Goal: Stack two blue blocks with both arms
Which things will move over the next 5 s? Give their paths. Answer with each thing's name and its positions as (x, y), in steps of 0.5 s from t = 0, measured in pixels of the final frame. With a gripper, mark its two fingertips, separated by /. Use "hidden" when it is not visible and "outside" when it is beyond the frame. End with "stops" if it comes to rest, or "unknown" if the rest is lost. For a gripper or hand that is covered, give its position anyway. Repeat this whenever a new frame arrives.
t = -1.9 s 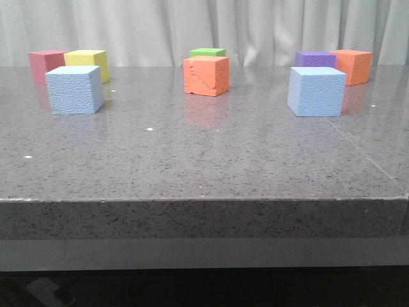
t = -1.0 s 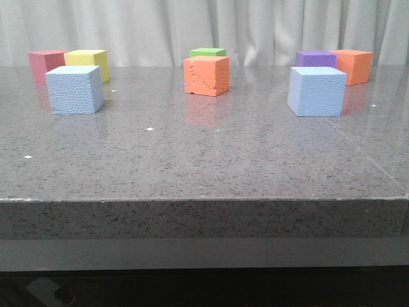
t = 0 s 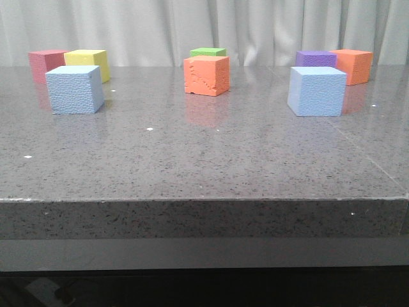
light blue foam block: (317, 91) (317, 91) (317, 91) (317, 91) (317, 91) (317, 91) (317, 91) (310, 85) (264, 64) (224, 97) (224, 97)
robot's right gripper: outside outside outside outside outside outside/(379, 3) (294, 52)/(338, 55) (292, 81)/(324, 83) (238, 52)/(273, 52) (200, 89)/(241, 91) (208, 34)/(257, 32)

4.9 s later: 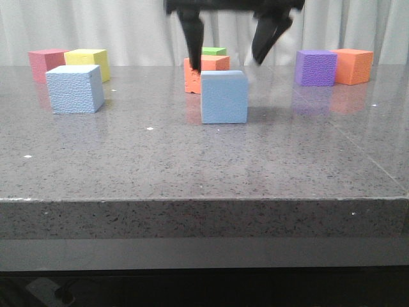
light blue foam block: (75, 90) (75, 90) (75, 90) (75, 90) (75, 90) (75, 90) (75, 90) (80, 74) (164, 30) (206, 21) (222, 38)
robot's left gripper: outside outside outside outside outside (20, 7)/(62, 13) (48, 79)/(87, 83) (57, 80)/(86, 82) (154, 16)/(171, 17) (198, 12)/(201, 22) (214, 29)/(214, 41)
robot's right gripper: (201, 56)/(249, 55) outside outside outside outside stops

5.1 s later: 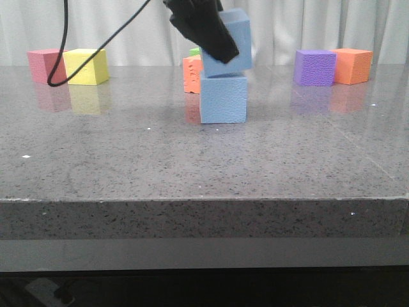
light blue foam block: (226, 43) (226, 50) stops
robot's left gripper: (216, 39)/(217, 51) (215, 40)/(217, 56) outside/(212, 4) outside outside outside outside outside outside outside outside

